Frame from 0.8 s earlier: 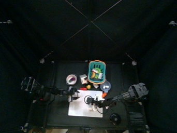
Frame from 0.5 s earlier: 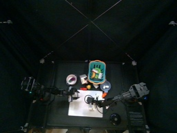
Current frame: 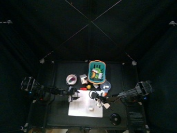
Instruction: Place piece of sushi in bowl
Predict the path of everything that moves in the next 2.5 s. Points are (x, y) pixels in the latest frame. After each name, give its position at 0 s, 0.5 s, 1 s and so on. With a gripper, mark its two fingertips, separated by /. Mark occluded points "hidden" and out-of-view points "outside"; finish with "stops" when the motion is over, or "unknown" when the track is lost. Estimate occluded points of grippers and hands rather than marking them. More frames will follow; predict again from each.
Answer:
white sushi piece: (99, 104) (103, 99) (105, 94) (105, 90) stops
robot's right gripper: (95, 98)/(96, 94) (100, 93)/(101, 90) (102, 89)/(104, 86) (101, 86)/(104, 84) stops

